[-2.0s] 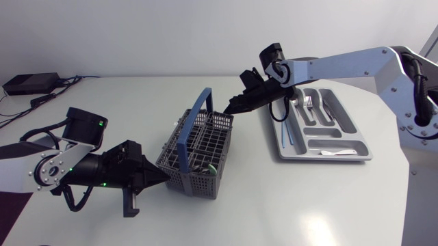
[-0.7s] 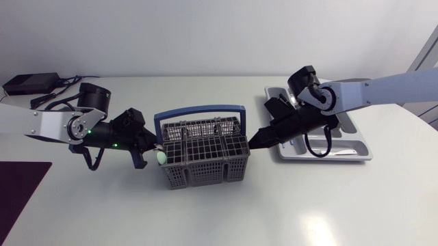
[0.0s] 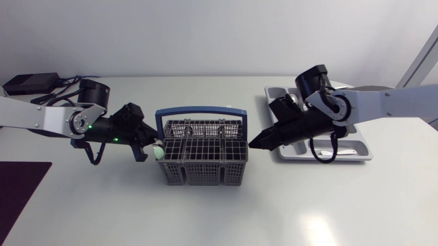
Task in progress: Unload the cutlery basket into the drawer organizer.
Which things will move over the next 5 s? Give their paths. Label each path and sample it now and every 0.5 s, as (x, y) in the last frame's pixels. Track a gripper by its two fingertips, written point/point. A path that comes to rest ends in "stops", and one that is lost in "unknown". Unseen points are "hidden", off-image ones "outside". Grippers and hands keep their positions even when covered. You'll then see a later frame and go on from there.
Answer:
light green plastic spoon: (164, 161) (164, 161) (164, 161) (164, 161) (164, 161) (164, 161) (163, 158) (154, 148) (164, 138) (191, 140) (218, 170)
robot's left gripper: (164, 141)/(165, 143) (137, 138)/(142, 145) (149, 146)/(158, 156) (151, 155)/(161, 164) (154, 155)/(163, 162) (160, 155)/(164, 158) (160, 150)/(163, 152) (147, 147)/(149, 149) (144, 128)/(146, 130) (185, 138)/(186, 142) (209, 181)/(209, 184)
robot's right gripper: (249, 147)/(249, 147) (252, 138)/(263, 131) (256, 142)/(270, 134) (257, 141)/(271, 133) (258, 141)/(272, 133) (258, 141)/(272, 133) (258, 144)/(272, 136) (260, 142)/(273, 133) (257, 151)/(270, 130) (246, 174)/(253, 141) (230, 180)/(233, 156)

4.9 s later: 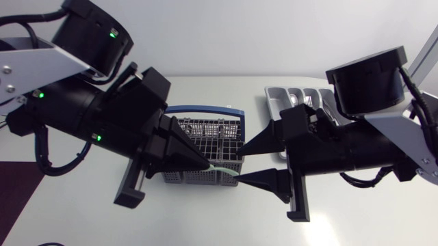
light green plastic spoon: (218, 170) (221, 172) (225, 173) (229, 174) (264, 170) (298, 166) (328, 159) (334, 142) (339, 141) (337, 144) (333, 150)
robot's left gripper: (207, 173)/(207, 177) (219, 177)/(219, 181) (219, 176)/(219, 179) (215, 161)/(215, 172) (170, 101)/(173, 131) (146, 151)/(145, 186) (150, 139)/(148, 168) (149, 137)/(145, 163) (148, 135)/(144, 160) (147, 136)/(143, 160) (153, 140)/(149, 157)
robot's right gripper: (233, 182)/(236, 155) (225, 184)/(226, 163) (224, 179)/(225, 171) (225, 178)/(226, 177) (270, 175)/(270, 175) (314, 168)/(314, 168) (325, 161)/(325, 161) (332, 147)/(332, 147) (340, 142)/(340, 142) (342, 150)/(345, 136) (343, 148)/(351, 122)

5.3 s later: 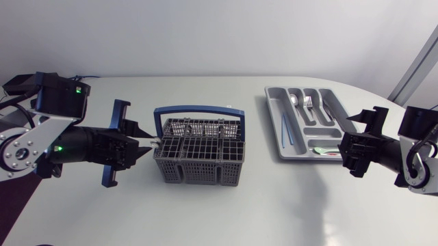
metal spoon: (163, 152) (163, 152) (162, 152) (161, 151) (160, 151) (152, 141) (156, 128) (187, 116) (218, 119) (231, 125) (235, 128)
robot's left gripper: (154, 142)/(151, 155) (155, 145)/(153, 154) (156, 147)/(155, 152) (155, 147)/(155, 149) (149, 144)/(148, 145) (143, 134)/(143, 136) (123, 109)/(123, 111) (160, 92)/(161, 94) (200, 115)/(201, 116) (213, 119)/(215, 120) (213, 122)/(215, 123)
robot's right gripper: (337, 147)/(347, 120) (329, 146)/(339, 117) (329, 148)/(340, 118) (329, 147)/(340, 118) (328, 149)/(338, 119) (330, 149)/(342, 119) (330, 150)/(343, 119) (293, 147)/(316, 113) (253, 148)/(274, 114) (233, 139)/(244, 118) (227, 134)/(234, 122)

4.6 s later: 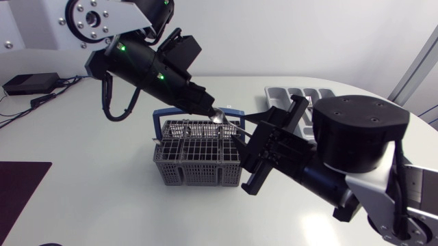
metal spoon: (234, 126) (235, 129) (234, 129) (256, 134) (292, 144) (328, 158) (350, 143) (345, 145) (336, 147) (330, 150) (330, 151)
robot's left gripper: (212, 120)/(214, 121) (212, 123)/(214, 124) (212, 122)/(214, 123) (191, 91)/(207, 95) (140, 81)/(150, 114) (149, 119)/(149, 152) (153, 130)/(150, 152) (156, 140)/(153, 156) (157, 140)/(154, 153) (159, 143)/(156, 151) (159, 144)/(157, 149)
robot's right gripper: (231, 136)/(242, 118) (228, 133)/(233, 123) (230, 127)/(231, 125) (232, 132)/(233, 132) (287, 144)/(287, 143) (320, 159)/(321, 158) (343, 144)/(343, 143) (342, 148)/(342, 148) (330, 152)/(330, 152) (329, 151)/(329, 151) (331, 154)/(334, 135)

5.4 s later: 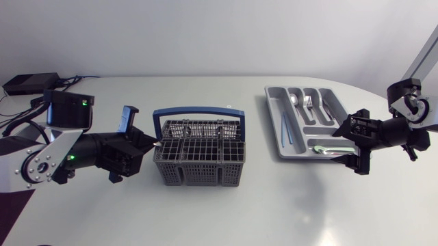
metal spoon: (164, 155) (163, 152) (162, 148) (158, 142) (148, 130) (151, 118) (209, 96) (231, 107) (235, 117) (235, 122) (235, 126)
robot's left gripper: (158, 145)/(157, 149) (157, 144)/(156, 146) (154, 140)/(153, 141) (149, 133)/(148, 134) (136, 118)/(136, 120) (129, 96)/(129, 98) (187, 90)/(188, 91) (211, 107)/(212, 108) (215, 115)/(216, 116) (214, 117)/(215, 118) (213, 121)/(214, 121)
robot's right gripper: (330, 163)/(332, 138) (328, 162)/(330, 134) (326, 167)/(328, 138) (323, 173)/(324, 141) (322, 177)/(322, 144) (309, 171)/(315, 134) (271, 148)/(291, 109) (237, 137)/(254, 106) (228, 131)/(237, 115) (230, 126)/(234, 118) (230, 123)/(230, 121)

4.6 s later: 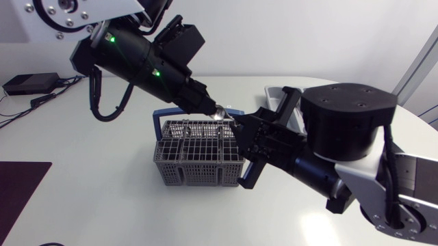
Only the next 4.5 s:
metal spoon: (235, 123) (235, 126) (239, 136) (315, 142) (330, 144) (330, 149) stops
robot's left gripper: (214, 117)/(215, 118) (213, 122)/(214, 123) (192, 86)/(213, 97) (150, 77)/(174, 94) (139, 105)/(159, 127) (136, 119)/(155, 143) (142, 135)/(160, 160) (147, 140)/(164, 164) (152, 141)/(169, 165) (153, 141)/(169, 164)
robot's right gripper: (230, 125)/(233, 119) (230, 124)/(230, 123) (236, 135)/(236, 135) (313, 145)/(313, 145) (327, 143)/(327, 143) (327, 153)/(328, 151) (309, 152)/(313, 129) (254, 154)/(261, 126) (239, 149)/(249, 124) (240, 145)/(251, 119)

